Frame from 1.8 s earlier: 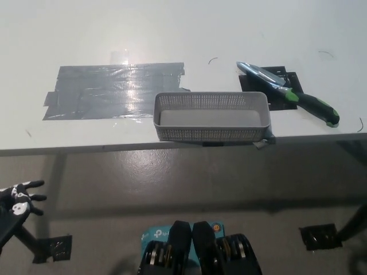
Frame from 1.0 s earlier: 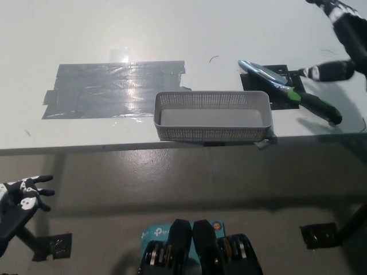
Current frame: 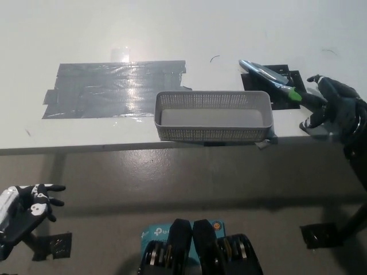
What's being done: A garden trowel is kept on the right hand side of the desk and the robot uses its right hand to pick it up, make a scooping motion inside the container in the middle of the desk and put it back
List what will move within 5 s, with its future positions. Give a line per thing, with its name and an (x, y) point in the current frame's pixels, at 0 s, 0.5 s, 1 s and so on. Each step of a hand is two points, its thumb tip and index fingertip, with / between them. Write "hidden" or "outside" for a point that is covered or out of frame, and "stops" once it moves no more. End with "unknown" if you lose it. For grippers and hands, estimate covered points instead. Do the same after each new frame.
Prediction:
garden trowel with black and green handle: (289, 93) (289, 93) (289, 93) (289, 93) (290, 93) (292, 91) (293, 88) (294, 87) (299, 90) (310, 94) (316, 88)
left robot hand: (42, 186)/(65, 187) (50, 190)/(73, 193) (60, 192)/(83, 197) (70, 195)/(91, 202) (78, 199)/(97, 208) (85, 204)/(102, 213) (89, 209)/(105, 218) (89, 211)/(105, 217) (87, 213)/(103, 219) (88, 217)/(104, 225) (88, 221)/(104, 229)
right robot hand: (300, 127)/(307, 80) (294, 119)/(314, 85) (292, 115)/(311, 85) (300, 117)/(303, 85) (304, 118)/(300, 88) (303, 119)/(299, 90) (307, 119)/(305, 91) (309, 120)/(312, 90) (320, 120)/(320, 92) (341, 120)/(335, 92) (348, 113)/(342, 84)

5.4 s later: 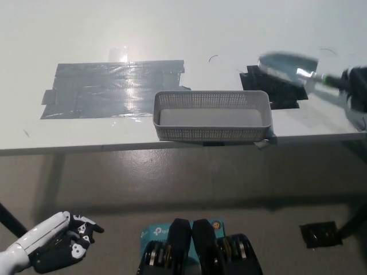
garden trowel with black and green handle: (314, 77) (338, 22) (324, 32) (298, 64) (297, 74) (299, 72) (296, 90) (285, 100) (253, 103) (232, 107) (228, 112)
left robot hand: (89, 223)/(104, 231) (89, 228)/(103, 236) (90, 231)/(103, 239) (90, 230)/(103, 238) (89, 223)/(103, 231) (88, 217)/(102, 224) (90, 214)/(104, 222) (95, 216)/(109, 221) (101, 218)/(114, 219) (105, 218)/(118, 219) (107, 221)/(120, 221)
right robot hand: (349, 100)/(343, 74) outside outside (344, 86)/(335, 61) (349, 86)/(336, 62) (356, 72)/(337, 50) (348, 81)/(327, 65) (330, 92)/(309, 75) (293, 98)/(273, 78) (269, 107)/(253, 87) (267, 128)/(254, 105)

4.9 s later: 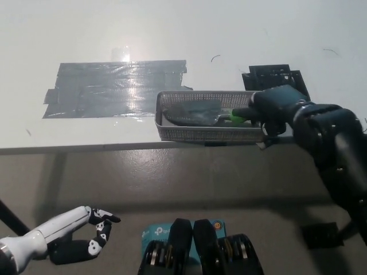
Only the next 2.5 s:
garden trowel with black and green handle: (224, 115) (244, 100) (289, 29) (310, 60) (309, 84) (303, 94)
left robot hand: (107, 221)/(120, 221) (107, 224)/(120, 222) (102, 227)/(115, 226) (99, 230)/(112, 230) (98, 235)/(111, 232) (97, 235)/(110, 231)
right robot hand: (264, 128)/(250, 105) (277, 126)/(270, 103) (327, 57)/(321, 29) (343, 85)/(339, 58) (334, 111)/(330, 85) (313, 119)/(304, 86)

